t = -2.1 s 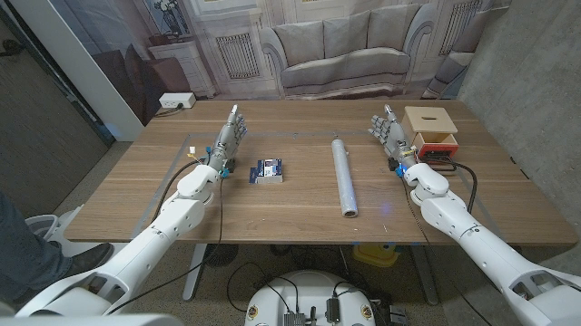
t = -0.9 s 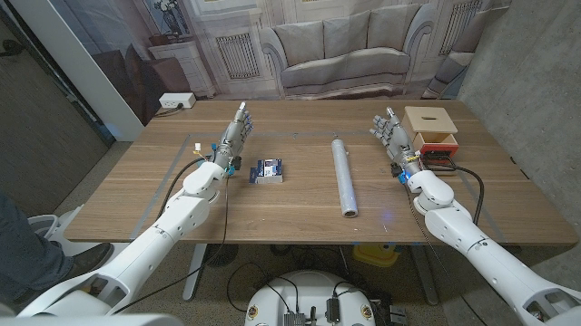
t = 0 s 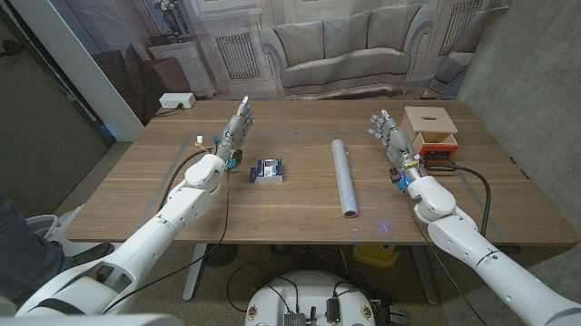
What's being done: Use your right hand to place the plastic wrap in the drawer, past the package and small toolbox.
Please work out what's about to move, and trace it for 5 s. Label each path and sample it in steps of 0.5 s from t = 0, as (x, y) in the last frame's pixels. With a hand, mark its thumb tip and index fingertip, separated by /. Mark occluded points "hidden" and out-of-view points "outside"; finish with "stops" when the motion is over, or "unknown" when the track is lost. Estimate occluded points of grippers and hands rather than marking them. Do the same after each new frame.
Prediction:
right robot hand: (383, 110)/(373, 117) (377, 111)/(369, 115) (372, 114)/(366, 116) (365, 119)/(364, 119) (357, 125)/(360, 122) (350, 131)/(357, 128) (343, 137)/(354, 133) (336, 142)/(352, 135) (332, 147)/(350, 137) (330, 152)/(350, 140) (328, 155)/(350, 143)

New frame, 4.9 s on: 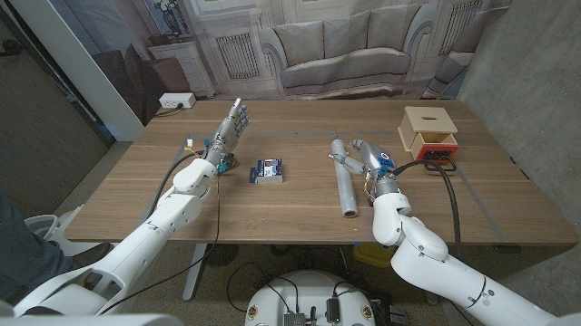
right robot hand: (329, 155)/(350, 142) (326, 158)/(348, 147) (326, 159)/(347, 150) (325, 161)/(346, 153) (324, 164)/(347, 156) (325, 168)/(347, 160) (327, 171)/(348, 162) (330, 173)/(348, 162) (333, 174)/(347, 163) stops

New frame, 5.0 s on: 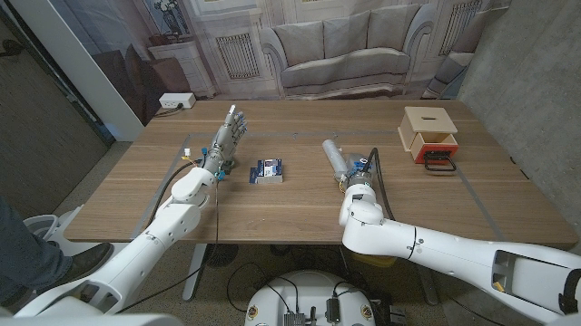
plastic wrap roll: (347, 177) (348, 177) (349, 177) (349, 175) (350, 170) (350, 164) (350, 158) (353, 153) (359, 148) (364, 144) (371, 139)
right robot hand: (336, 177)/(345, 164) (335, 178)/(343, 164) (334, 179)/(342, 163) (332, 175)/(340, 160) (332, 170)/(339, 154) (331, 164)/(338, 148) (332, 159)/(337, 142) (335, 155)/(339, 139) (341, 151)/(344, 134) (347, 147)/(349, 130) (353, 143)/(355, 125)

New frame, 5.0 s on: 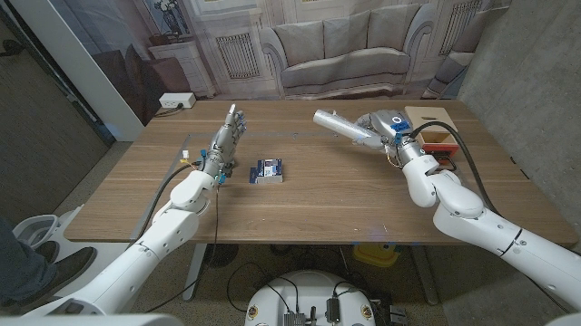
plastic wrap roll: (371, 139) (385, 133) (400, 128) (416, 123) (433, 118) (447, 114) (458, 114) (465, 116) (470, 119) (477, 121) (480, 123)
left robot hand: (233, 105)/(241, 112) (240, 101)/(247, 109) (246, 99)/(250, 107) (250, 97)/(253, 105) (250, 97)/(254, 105) (249, 98)/(253, 106) (250, 99)/(255, 107) (251, 100)/(256, 108) stops
right robot hand: (353, 143)/(355, 125) (369, 138)/(370, 120) (385, 133)/(386, 115) (401, 128)/(402, 110) (419, 125)/(420, 106) (434, 123)/(435, 103) (448, 123)/(448, 103) (456, 125)/(455, 106) (464, 128)/(462, 109) (472, 130)/(468, 111) (476, 132)/(471, 113)

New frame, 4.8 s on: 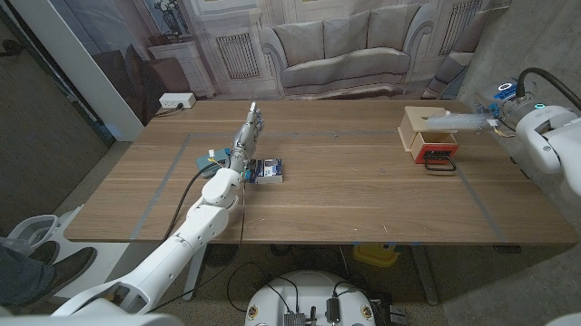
plastic wrap roll: (480, 121) (481, 124) (481, 127) (481, 127) (478, 126) (475, 125) (470, 122) (465, 118) (460, 116) (456, 117) (454, 116)
right robot hand: (476, 131)/(471, 112) (477, 134)/(471, 115) (478, 136)/(471, 117) (477, 137)/(470, 118) (475, 136)/(466, 118) (472, 135)/(462, 118) (464, 133)/(453, 117) (457, 131)/(445, 116) (452, 129)/(438, 115) (448, 129)/(434, 116) (446, 129)/(431, 116)

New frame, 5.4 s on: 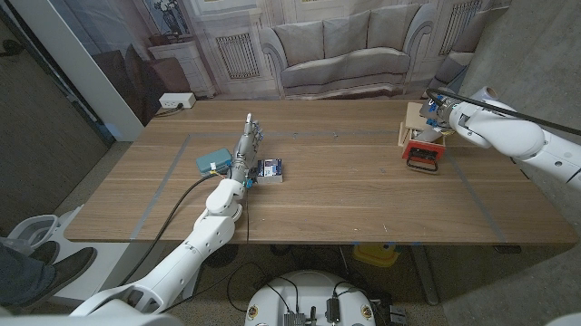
plastic wrap roll: (453, 116) (452, 113) (452, 112) (451, 110) (455, 113) (469, 124) (473, 133) stops
right robot hand: (446, 129)/(431, 116) (447, 128)/(431, 115) (449, 127)/(432, 114) (451, 126)/(433, 114) (451, 126)/(431, 113) (451, 129)/(428, 111) (451, 128)/(428, 109) (450, 126)/(427, 107) (445, 121)/(424, 101) (431, 110)/(417, 89) (419, 104)/(412, 81)

